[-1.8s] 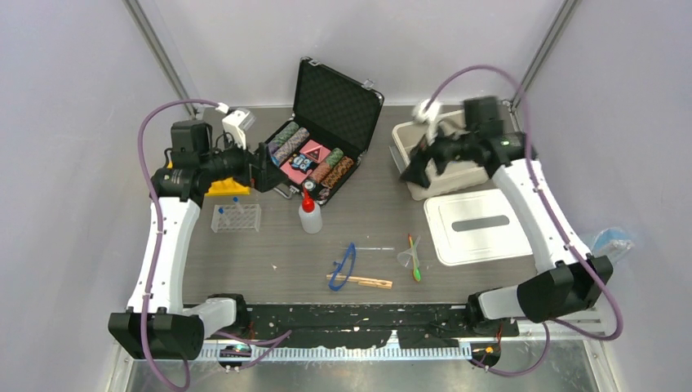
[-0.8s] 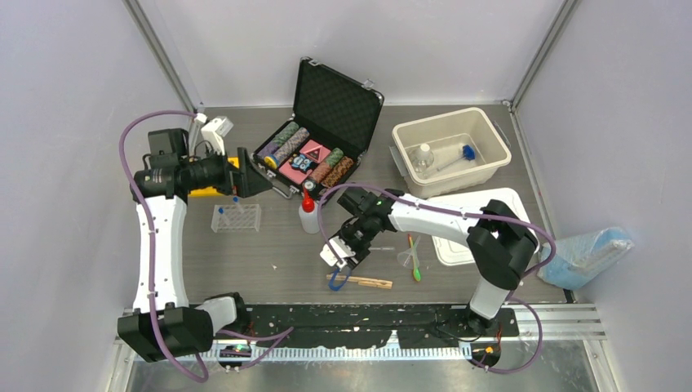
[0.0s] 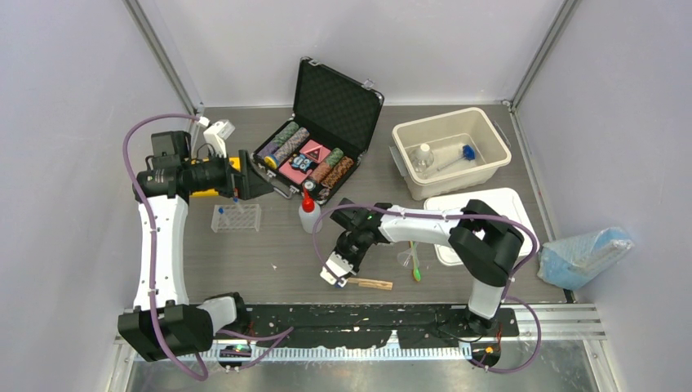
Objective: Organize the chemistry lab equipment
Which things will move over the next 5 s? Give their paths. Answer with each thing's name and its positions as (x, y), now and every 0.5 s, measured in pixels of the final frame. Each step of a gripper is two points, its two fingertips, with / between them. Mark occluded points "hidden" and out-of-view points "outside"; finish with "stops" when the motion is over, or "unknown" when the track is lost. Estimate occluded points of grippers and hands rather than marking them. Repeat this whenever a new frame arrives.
blue safety glasses: (343, 267) (351, 230) (385, 174) (445, 149) (451, 159) (454, 165) stops
clear plastic funnel: (409, 256) (409, 256) (409, 256) (409, 256) (409, 256) (409, 256) hidden hidden (405, 244) hidden (447, 151)
robot's left gripper: (252, 182)/(273, 186) (252, 182)/(273, 186) (253, 179)/(273, 183) (253, 173)/(273, 175) (253, 172)/(273, 172) (253, 171)/(272, 173) (253, 179)/(274, 183) (250, 187)/(273, 193) (251, 188)/(273, 193) (265, 187)/(284, 199) (294, 195)/(306, 224)
robot's right gripper: (340, 266)/(334, 262) (335, 255)/(334, 254) (382, 150)/(381, 148) (444, 137)/(444, 135) (451, 153)/(449, 143) (449, 140)/(452, 113) (416, 267)/(412, 245) (406, 255)/(406, 251) (392, 207)/(393, 206) (450, 119)/(450, 119) (436, 145)/(455, 133)

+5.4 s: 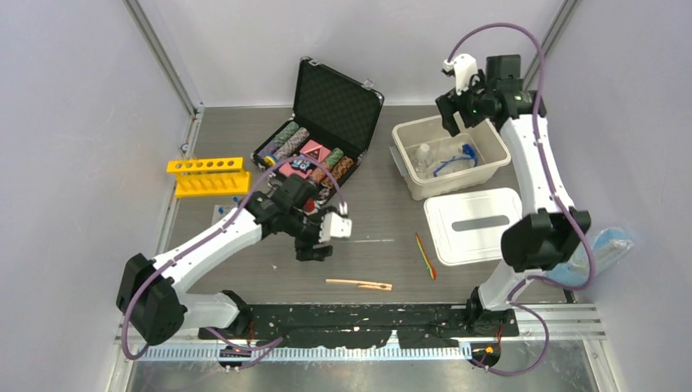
wooden test tube clamp: (359, 284) (359, 284) (360, 278) (377, 224) (378, 214) (383, 205) (436, 130) (451, 151) (455, 168) stops
robot's left gripper: (328, 236)/(325, 259) (338, 267)/(332, 284) (341, 272)/(341, 272) (354, 211)/(354, 212) (359, 199)/(358, 199) (360, 181)/(351, 208) (327, 155)/(337, 193) (324, 165)/(339, 200) (310, 165)/(330, 192) (290, 201)/(316, 213) (302, 196)/(318, 203)
robot's right gripper: (445, 125)/(469, 108) (443, 151)/(466, 133) (450, 155)/(473, 137) (418, 206)/(424, 191) (392, 227)/(394, 215) (387, 214)/(387, 212) (445, 135)/(446, 131) (464, 151)/(463, 147) (469, 154)/(463, 133) (453, 122)/(471, 90) (437, 142)/(457, 121)

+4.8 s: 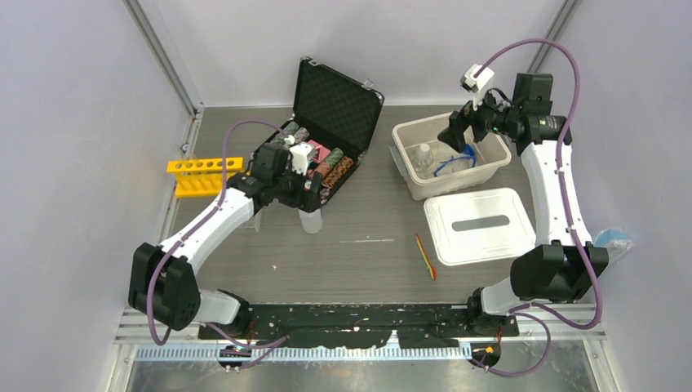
wash bottle with red cap: (310, 214) (312, 217) (338, 189) (354, 178) (431, 124) (459, 136) (457, 144) hidden (458, 144) stops
robot's left gripper: (297, 195)/(320, 204) (311, 200)/(319, 203) (340, 162)/(345, 166) (348, 161)/(352, 164) (326, 150)/(343, 159) (321, 149)/(339, 161) (313, 149)/(333, 162) (310, 160)/(331, 172) (307, 164)/(328, 175) (312, 175)/(332, 189) (315, 180)/(334, 198)
robot's right gripper: (439, 136)/(460, 113) (431, 149)/(450, 128) (371, 198)/(378, 166) (349, 192)/(352, 177) (436, 131)/(439, 116) (466, 142)/(461, 126) (464, 130)/(465, 99) (427, 223)/(432, 207) (413, 250)/(422, 241) (415, 241)/(425, 235) (434, 264)/(441, 245)

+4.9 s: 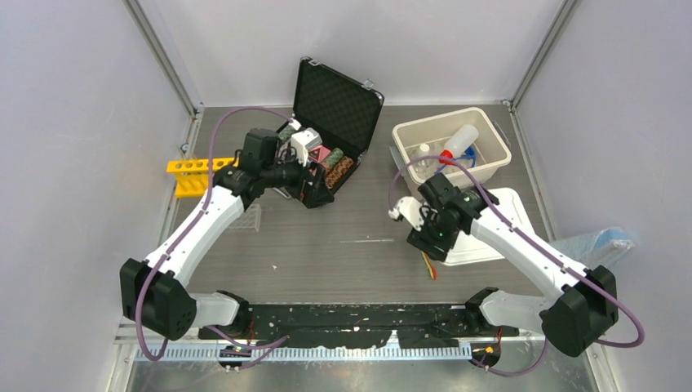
colored plastic measuring spoons: (426, 257) hidden (413, 253) (405, 239) (404, 237) (403, 235) (401, 185) (455, 141) (457, 154) (456, 161) (456, 161)
thin clear pipette: (367, 240) (367, 240) (367, 240) (358, 233) (345, 223) (333, 213) (332, 212) (332, 212) (332, 212) (332, 212) (338, 202)
robot's left gripper: (315, 180)/(334, 197) (313, 181)/(333, 198) (303, 172)/(325, 185) (290, 166)/(313, 176) (289, 165)/(312, 176) (288, 164)/(312, 176) (290, 164)/(313, 175) (295, 165)/(316, 178) (314, 197)/(331, 212) (326, 213)/(335, 219) (328, 217)/(333, 221)
robot's right gripper: (432, 258)/(439, 241) (438, 282)/(437, 267) (425, 272)/(424, 262) (367, 239)/(367, 226) (386, 233)/(388, 219) (389, 230)/(389, 228) (384, 178)/(384, 175) (439, 136)/(439, 133) (439, 139)/(441, 114) (445, 139)/(460, 109) (444, 144)/(461, 116)

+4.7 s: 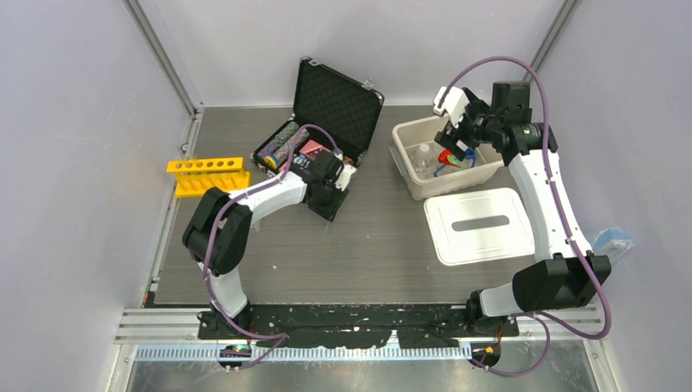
thin clear pipette: (332, 212) (343, 193) (356, 167) (375, 115) (378, 108) hidden hidden hidden hidden hidden hidden
white bin lid: (479, 225) (479, 225) (479, 225) (479, 225) (479, 225) (479, 225) (479, 225) (479, 225) (479, 225) (467, 228) (455, 231)
robot's left gripper: (327, 215)/(333, 219) (333, 217)/(334, 218) (349, 171)/(349, 171) (373, 132)/(373, 132) (364, 131)/(379, 143) (344, 145)/(365, 163) (346, 160)/(367, 175) (355, 169)/(376, 179) (355, 172)/(376, 181) (347, 183)/(367, 185) (355, 197)/(372, 194)
robot's right gripper: (443, 144)/(459, 116) (444, 147)/(462, 118) (421, 123)/(444, 105) (374, 112)/(385, 99) (381, 99)/(382, 98) (434, 115)/(435, 114) (453, 133)/(468, 109) (527, 183)/(541, 178) (535, 213)/(541, 211) (522, 219)/(527, 217) (502, 237)/(505, 234)

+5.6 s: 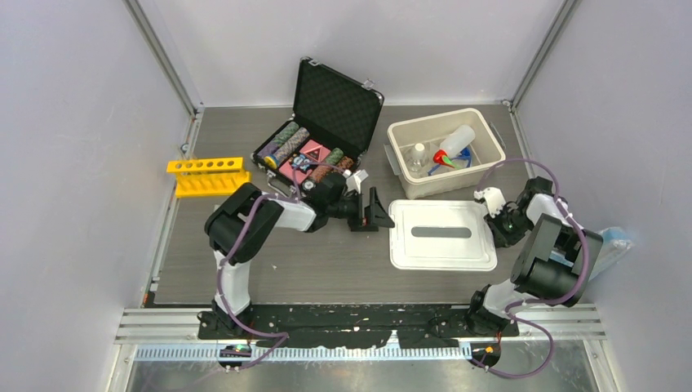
blue safety glasses: (449, 165) (449, 165) (449, 165) (449, 165) (449, 165) (449, 165) hidden hidden hidden (389, 231) (387, 235)
wash bottle with red cap: (454, 144) (454, 144) (454, 144) (454, 144) (454, 144) (454, 144) hidden hidden hidden hidden (391, 213)
colored plastic measuring spoons: (451, 161) (451, 161) (451, 161) (451, 161) (451, 161) (451, 161) (451, 169) (450, 180) (422, 205) (391, 229) (388, 233)
white bin lid: (442, 234) (449, 234) (440, 231) (427, 230) (387, 187) (309, 114) (294, 105) (284, 99) (281, 104) (280, 112) (289, 118)
beige plastic bin: (446, 153) (446, 153) (446, 153) (446, 153) (446, 153) (446, 153) (446, 159) (443, 168) (413, 193) (381, 215) (378, 218)
graduated cylinder with blue base: (447, 161) (447, 161) (447, 161) (447, 161) (447, 161) (447, 161) hidden hidden hidden hidden (389, 227)
robot's left gripper: (378, 229)/(394, 224) (402, 232)/(412, 225) (416, 236)/(418, 234) (405, 235)/(406, 234) (363, 193)/(364, 194) (288, 127)/(290, 127) (274, 122)/(275, 122) (268, 117)/(270, 116) (266, 117)/(267, 117) (266, 131)/(267, 130) (281, 136)/(282, 136)
robot's right gripper: (495, 245)/(497, 243) (503, 244)/(504, 243) (490, 245)/(491, 244) (501, 220)/(516, 207) (490, 161)/(511, 148) (414, 165)/(426, 140) (418, 190)/(418, 171) (414, 202)/(414, 198) (374, 233)/(374, 229) (331, 248)/(332, 240) (330, 224)/(336, 199)

